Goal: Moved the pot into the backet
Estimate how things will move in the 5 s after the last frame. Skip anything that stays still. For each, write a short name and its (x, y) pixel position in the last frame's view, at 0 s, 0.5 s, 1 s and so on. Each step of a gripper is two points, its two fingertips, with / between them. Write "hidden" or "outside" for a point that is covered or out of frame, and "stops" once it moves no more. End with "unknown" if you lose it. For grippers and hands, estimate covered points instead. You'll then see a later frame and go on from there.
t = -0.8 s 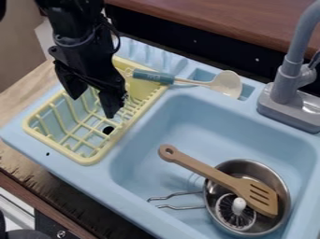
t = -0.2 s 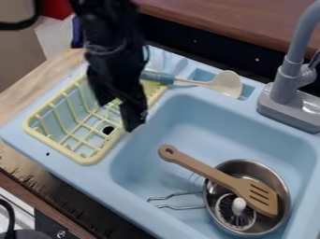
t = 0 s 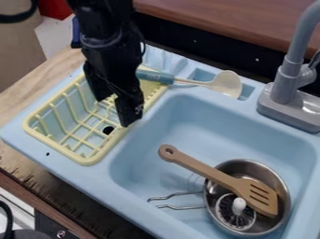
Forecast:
steel pot with wire handle: (245, 198) (245, 198) (245, 198) (245, 198) (245, 198) (245, 199) (247, 198) (249, 197) (250, 197) (245, 191) (230, 175)
wooden slotted spatula: (226, 183) (226, 183) (226, 183) (226, 183) (226, 183) (226, 188) (228, 188) (229, 189) (229, 190) (226, 185) (213, 174)
white round dish brush: (236, 212) (236, 212) (236, 212) (236, 212) (236, 212) (236, 211) (238, 209) (240, 210) (241, 211) (238, 206) (226, 190)
black robot gripper: (99, 101)/(126, 126) (160, 93)/(178, 123) (215, 108)/(217, 139) (235, 132)/(233, 161) (251, 152)/(247, 178) (256, 163)/(250, 187) (259, 167)/(254, 188) (261, 170)/(257, 187) (261, 171)/(260, 184) (254, 166)/(255, 174) (233, 149)/(234, 157)

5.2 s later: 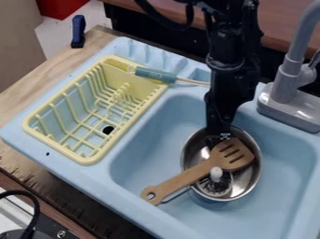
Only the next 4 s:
steel pot with wire handle: (220, 165) (220, 159) (225, 146) (219, 132) (200, 109) (177, 90) (145, 92) (125, 98) (111, 101)
wooden slotted spatula: (204, 169) (205, 164) (209, 154) (204, 143) (184, 122) (160, 104) (127, 105) (107, 109) (93, 110)
white round dish brush: (215, 181) (217, 175) (223, 163) (219, 149) (201, 126) (177, 107) (144, 109) (125, 113) (109, 113)
black robot gripper: (218, 139)/(220, 146) (215, 132)/(217, 139) (215, 119)/(219, 126) (205, 106)/(209, 113) (187, 84)/(190, 91) (164, 65)/(167, 71) (133, 64)/(136, 71) (115, 71)/(118, 78) (104, 80)/(106, 87)

